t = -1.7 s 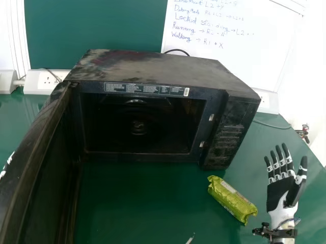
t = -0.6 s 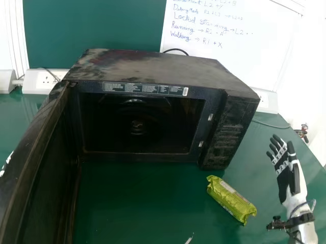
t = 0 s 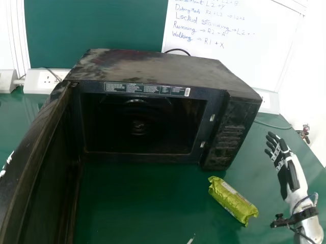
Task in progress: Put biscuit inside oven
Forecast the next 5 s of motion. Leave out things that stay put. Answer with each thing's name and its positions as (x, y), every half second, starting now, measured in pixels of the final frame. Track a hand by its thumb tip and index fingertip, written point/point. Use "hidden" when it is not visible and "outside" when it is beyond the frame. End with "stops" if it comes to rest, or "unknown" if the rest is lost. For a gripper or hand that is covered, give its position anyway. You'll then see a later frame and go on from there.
left robot hand: (13, 201)/(22, 146) (13, 201)/(22, 146) (13, 201)/(22, 146) (13, 201)/(22, 147) (12, 202)/(21, 148) (12, 203)/(21, 149) (12, 204)/(21, 149) (12, 204)/(21, 150) (12, 205)/(21, 151) stops
right robot hand: (282, 139)/(269, 132) (271, 146)/(262, 140) (258, 156)/(254, 149) (244, 171)/(244, 161) (234, 186)/(236, 175) (232, 191)/(236, 179) (234, 191)/(239, 179) (236, 191)/(243, 178) (237, 191)/(247, 177) (237, 191)/(251, 175) (235, 191)/(252, 174)

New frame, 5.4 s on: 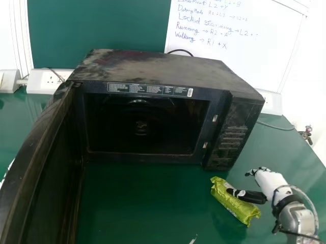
right robot hand: (227, 190)/(245, 175) (219, 196)/(238, 181) (220, 205)/(239, 187) (221, 212)/(240, 193) (223, 214)/(242, 194) (227, 209)/(243, 194) (226, 207)/(244, 193) (226, 207)/(245, 193) (226, 208)/(245, 193) (222, 212)/(241, 190) (221, 211)/(240, 190)

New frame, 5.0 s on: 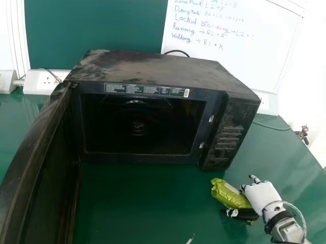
green biscuit packet: (234, 199) (234, 199) (235, 197) (235, 196) (231, 197) (221, 196) (209, 190) (192, 184) (174, 178) (163, 169) (158, 156)
right robot hand: (221, 211)/(240, 190) (222, 209)/(240, 190) (225, 204)/(241, 189) (227, 199)/(242, 188) (223, 200)/(238, 189) (212, 200)/(228, 188) (199, 194)/(216, 180) (183, 189)/(200, 174) (165, 184)/(181, 168) (154, 174)/(170, 159) (149, 161)/(166, 146)

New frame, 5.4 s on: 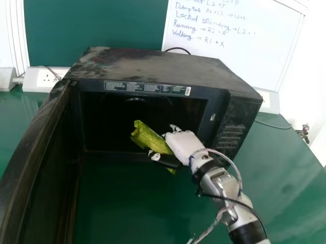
green biscuit packet: (154, 145) (152, 139) (149, 134) (147, 134) (144, 135) (142, 134) (141, 123) (139, 121) (137, 121) (134, 119) (133, 116)
right robot hand: (146, 149)/(162, 135) (143, 143)/(159, 130) (140, 137)/(156, 125) (138, 137)/(154, 127) (135, 138)/(151, 126) (132, 138)/(148, 126) (131, 126)/(148, 113) (130, 124)/(147, 111) (127, 123)/(143, 111) (124, 122)/(141, 110) (125, 120)/(142, 107)

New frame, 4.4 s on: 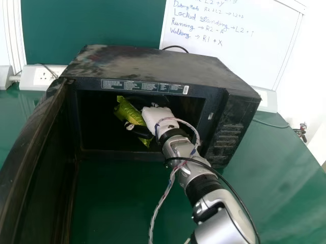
green biscuit packet: (134, 120) (133, 116) (133, 116) (131, 121) (128, 126) (126, 130) (128, 130) (128, 130) stops
right robot hand: (124, 122)/(141, 110) (125, 120)/(142, 107) (125, 119)/(143, 106) (124, 120)/(140, 108) (122, 121)/(138, 109) (121, 122)/(136, 110) (125, 120)/(139, 109) (134, 125)/(147, 113) (144, 130)/(156, 118) (158, 138)/(171, 125) (175, 147)/(188, 134)

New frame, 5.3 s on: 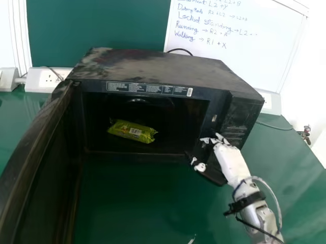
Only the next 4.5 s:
black microwave oven door: (42, 178) (42, 178) (42, 178) (42, 178) (46, 179) (58, 180) (67, 180) (83, 180) (97, 179) (110, 177)
left robot hand: outside outside outside outside outside (38, 227)/(42, 171) (52, 225)/(55, 169) (62, 227)/(68, 170) (73, 230)/(79, 172) (85, 233)/(84, 172)
right robot hand: (186, 153)/(199, 140) (207, 163)/(219, 147) (221, 164)/(231, 152) (230, 164)/(238, 154) (233, 164)/(240, 155) (235, 165)/(241, 156) (237, 164)/(243, 155) stops

